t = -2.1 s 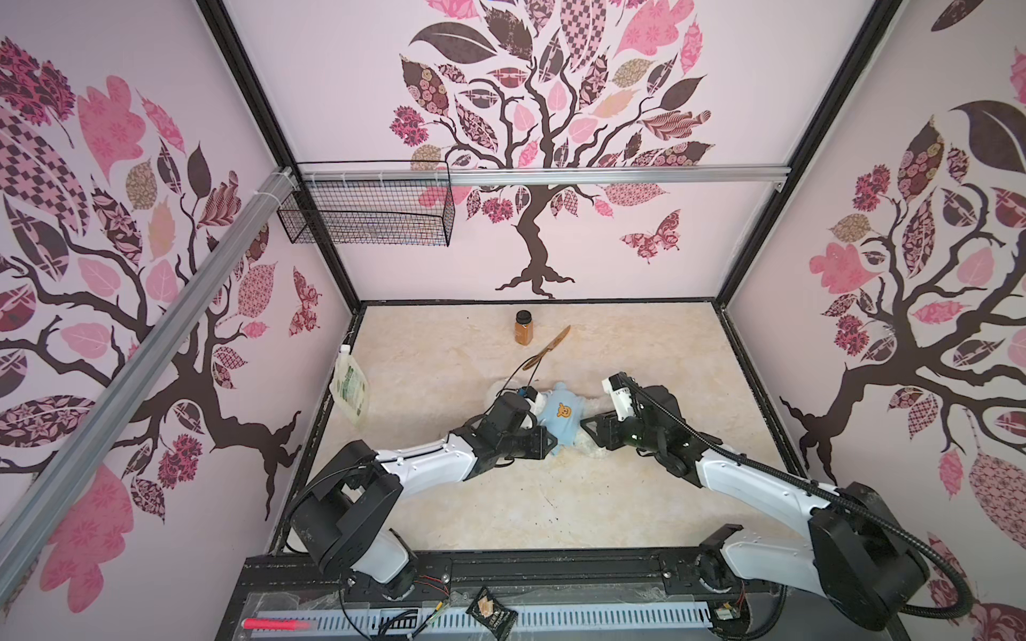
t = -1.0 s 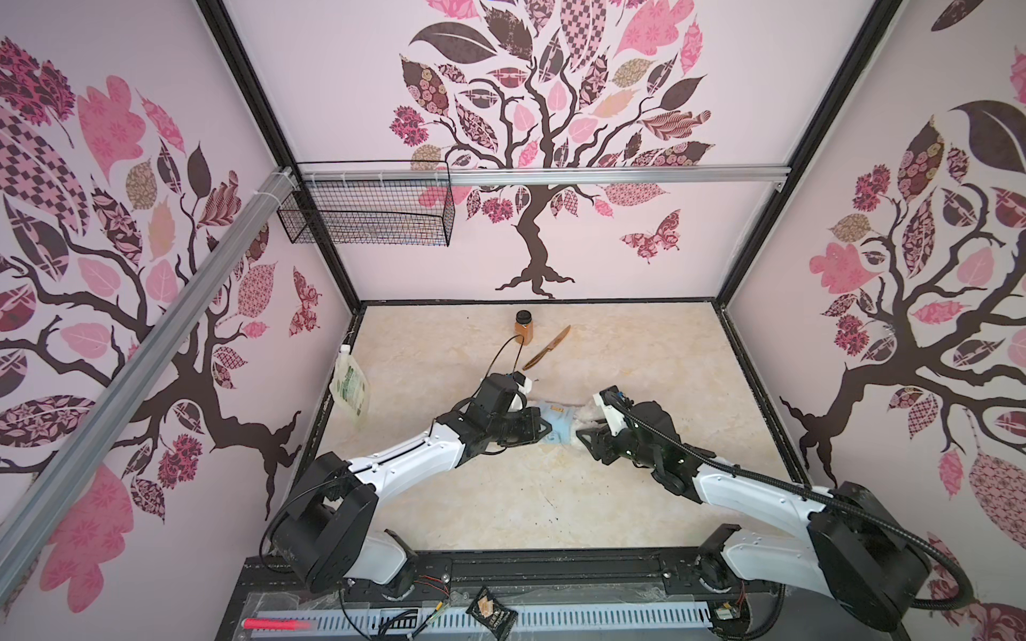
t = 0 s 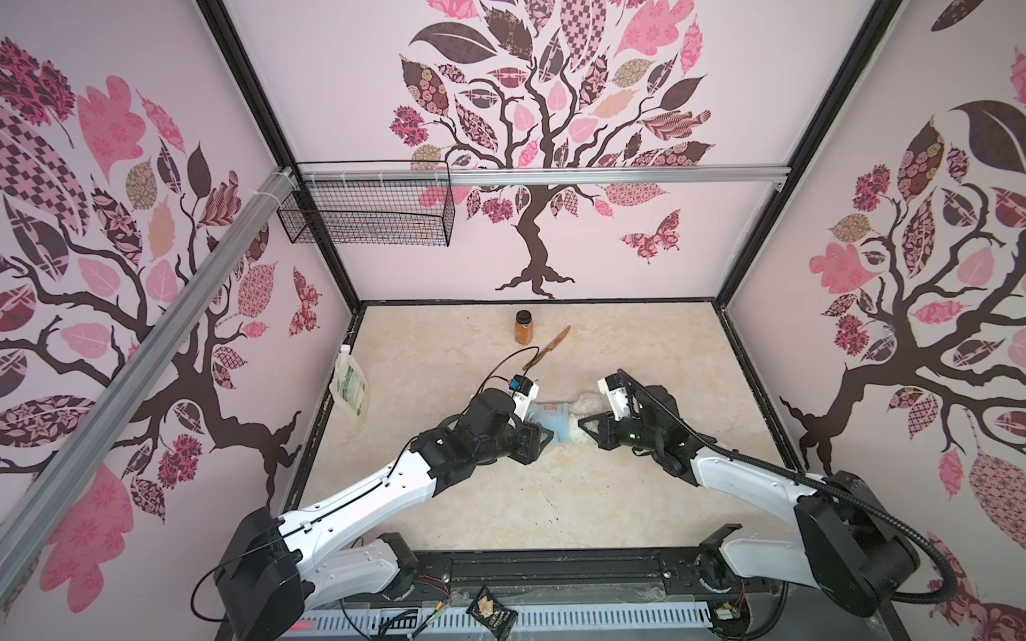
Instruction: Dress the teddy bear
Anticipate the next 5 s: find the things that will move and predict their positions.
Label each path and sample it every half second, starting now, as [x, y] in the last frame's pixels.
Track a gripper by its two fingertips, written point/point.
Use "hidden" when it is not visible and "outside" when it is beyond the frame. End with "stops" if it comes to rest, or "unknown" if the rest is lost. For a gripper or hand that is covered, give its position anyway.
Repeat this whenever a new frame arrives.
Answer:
robot's left gripper: [536, 429]/[552, 435] [493, 428]/[519, 427] [502, 431]/[523, 424] [515, 413]/[536, 406] [480, 401]/[507, 395] [478, 424]/[504, 419] [496, 431]/[526, 436] [504, 437]/[536, 443] [508, 426]/[536, 424] [506, 413]/[533, 407] [505, 409]/[532, 411]
robot's right gripper: [579, 423]/[581, 422] [557, 457]/[569, 448] [566, 418]/[582, 413] [559, 454]/[571, 443] [537, 454]/[552, 429] [540, 445]/[546, 435] [544, 430]/[545, 429] [537, 434]/[538, 433] [532, 431]/[532, 430] [529, 425]/[530, 424] [531, 418]/[532, 417]

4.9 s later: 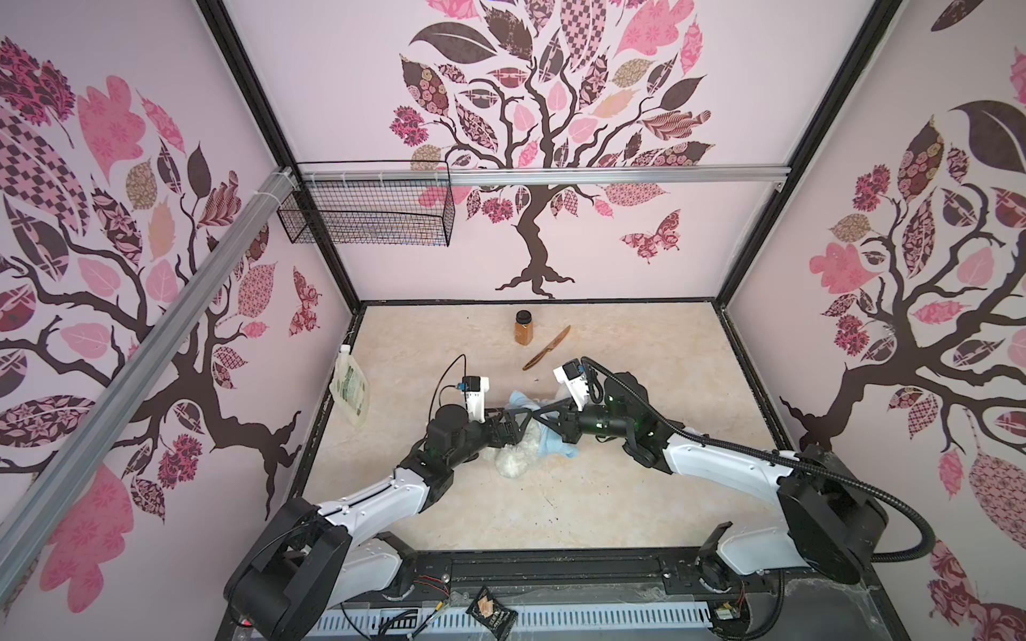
light blue teddy shirt: [545, 426] [545, 425] [543, 423] [539, 427] [539, 423] [541, 423] [547, 429] [550, 431] [550, 429] [545, 437] [546, 455]
robot's left gripper: [505, 410]/[532, 411] [510, 413]/[534, 413] [508, 406]/[525, 403] [505, 419]/[517, 414] [507, 430]/[528, 421] [527, 444]/[546, 440] [523, 449]/[543, 447] [484, 438]/[509, 432] [481, 438]/[507, 432] [507, 423]/[523, 440] [534, 447]/[537, 457]
robot's right gripper: [532, 415]/[533, 415] [526, 420]/[526, 420] [528, 428]/[529, 428] [537, 442]/[537, 441] [544, 436]/[544, 435] [552, 436]/[562, 429] [563, 437]/[584, 419] [549, 464]/[577, 438] [552, 443]/[565, 432] [559, 449]/[563, 445] [550, 462]/[553, 459]

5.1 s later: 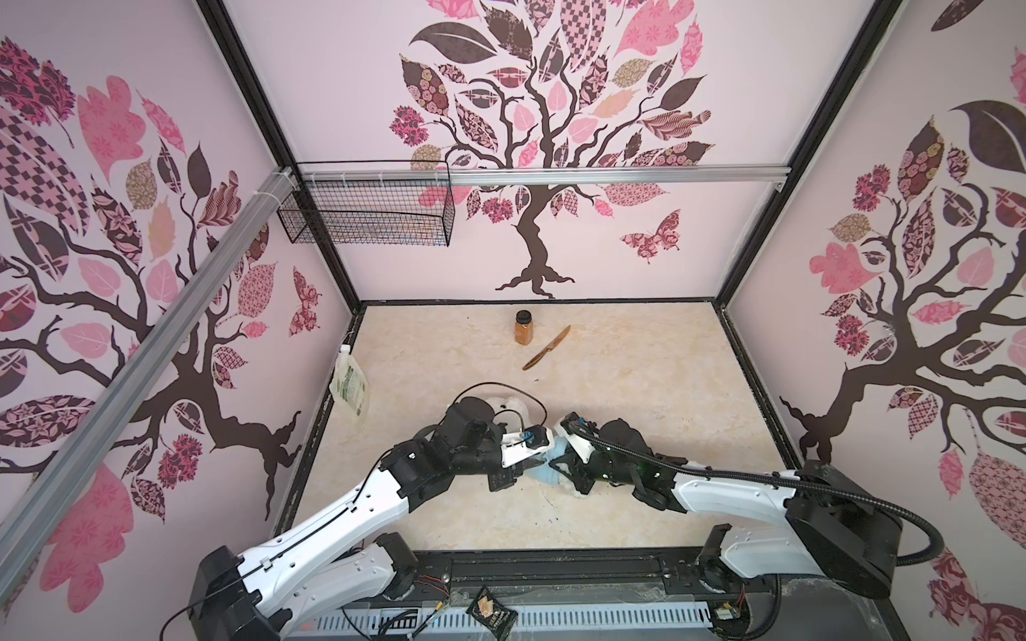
robot's left gripper: [540, 452]/[542, 462] [538, 449]/[539, 454] [536, 442]/[537, 449] [534, 433]/[537, 449] [538, 438]/[541, 456] [546, 449]/[547, 453] [544, 440]/[545, 442] [544, 442]/[544, 443] [540, 445]/[540, 446] [533, 442]/[534, 443] [526, 438]/[527, 439]

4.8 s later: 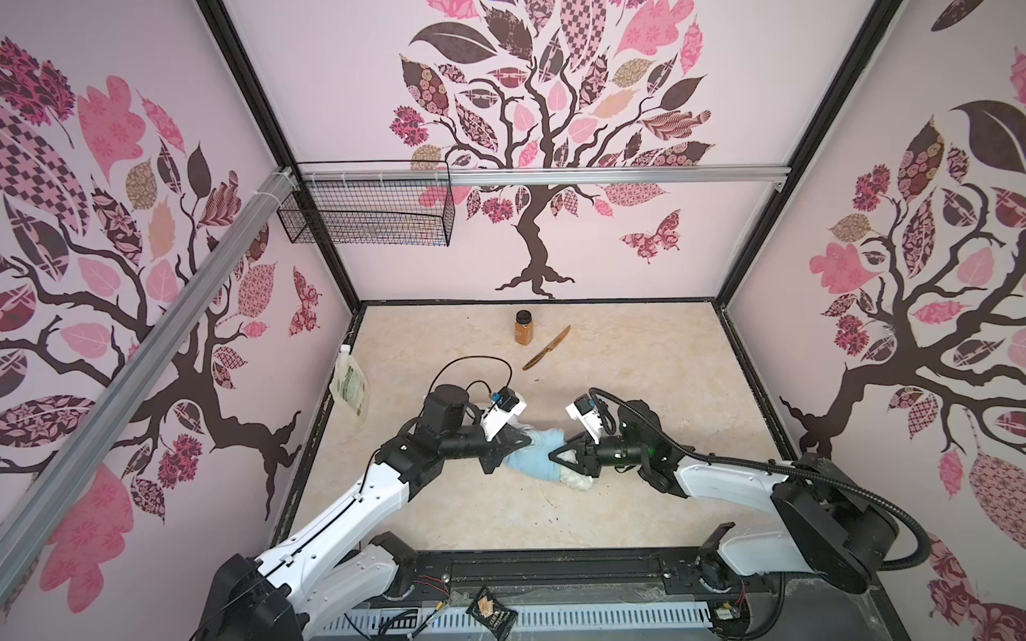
robot's left gripper: [529, 439]/[529, 440] [523, 448]/[524, 449] [529, 466]/[530, 467] [526, 449]/[527, 450] [520, 442]/[520, 443] [518, 445]/[523, 456] [539, 429]/[542, 437] [540, 425]/[543, 434] [536, 421]/[540, 431] [535, 422]/[540, 431] [530, 420]/[531, 421]

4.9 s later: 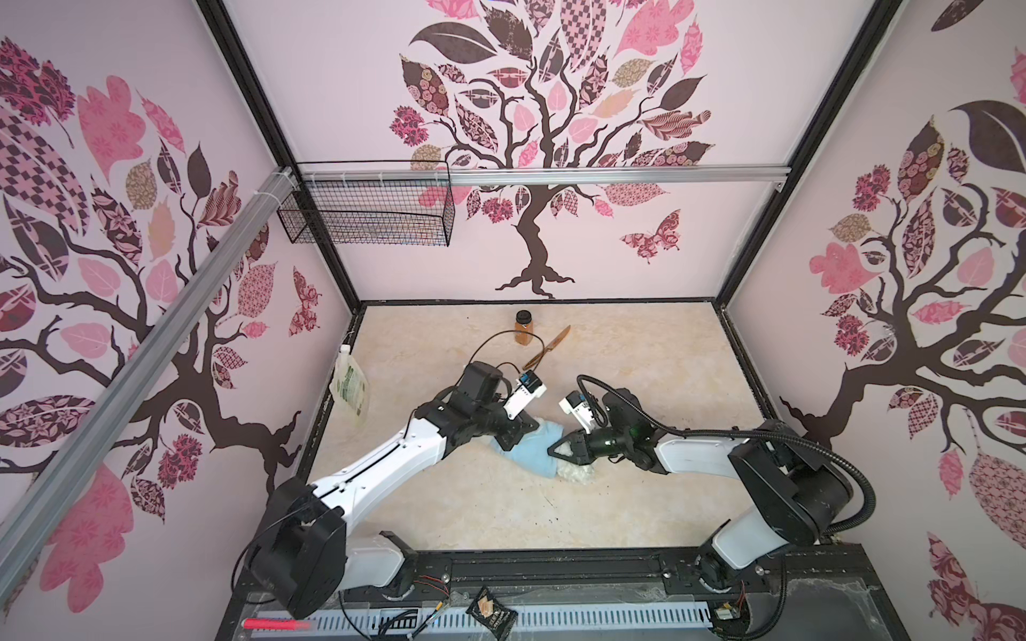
robot's left gripper: [535, 424]/[536, 425] [518, 415]/[519, 415] [513, 422]/[522, 428] [536, 412]/[547, 433] [544, 420]/[549, 431] [539, 412]/[540, 413] stops
robot's right gripper: [550, 451]/[551, 450] [548, 440]/[549, 439] [552, 453]/[554, 452] [551, 456]/[553, 454] [551, 455]/[553, 454] [549, 447]/[551, 445] [551, 438]/[559, 433] [547, 439]/[566, 416] [529, 440]/[544, 411] [520, 445]/[533, 419] [524, 437]/[530, 426]

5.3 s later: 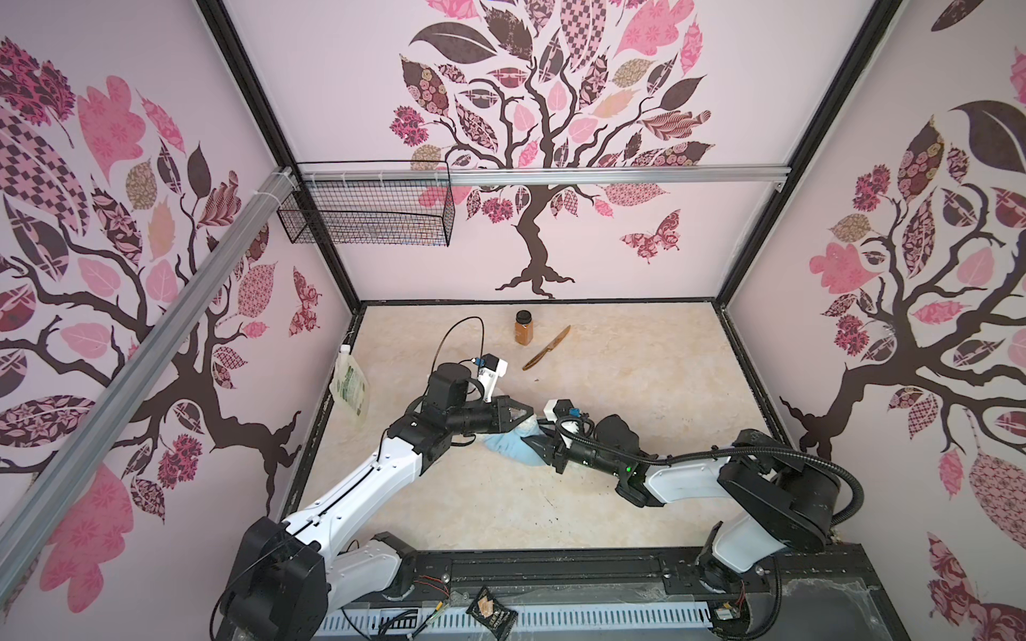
white teddy bear: [515, 436] [516, 445] [516, 470] [517, 470] [521, 467] [527, 460] [527, 464] [525, 464] [526, 458] [527, 450] [527, 447]
light blue teddy shirt: [518, 441] [521, 452] [526, 476] [527, 477] [532, 472] [540, 462] [545, 466] [545, 466] [538, 461] [532, 455] [531, 452]
robot's left gripper: [532, 411]/[532, 411] [527, 420]/[527, 420] [527, 425]/[536, 439] [540, 443]/[546, 463] [543, 448]/[543, 449] [551, 429]/[551, 430] [549, 430]/[550, 430] [548, 430]/[548, 431] [547, 430]/[548, 431] [547, 425]/[547, 425] [545, 422]/[546, 422]
robot's right gripper: [523, 437]/[531, 424] [527, 442]/[529, 438] [531, 470]/[532, 465] [531, 471]/[532, 466] [532, 470]/[539, 450] [538, 459]/[554, 431] [538, 445]/[553, 422] [540, 458]/[554, 432] [529, 451]/[543, 426] stops

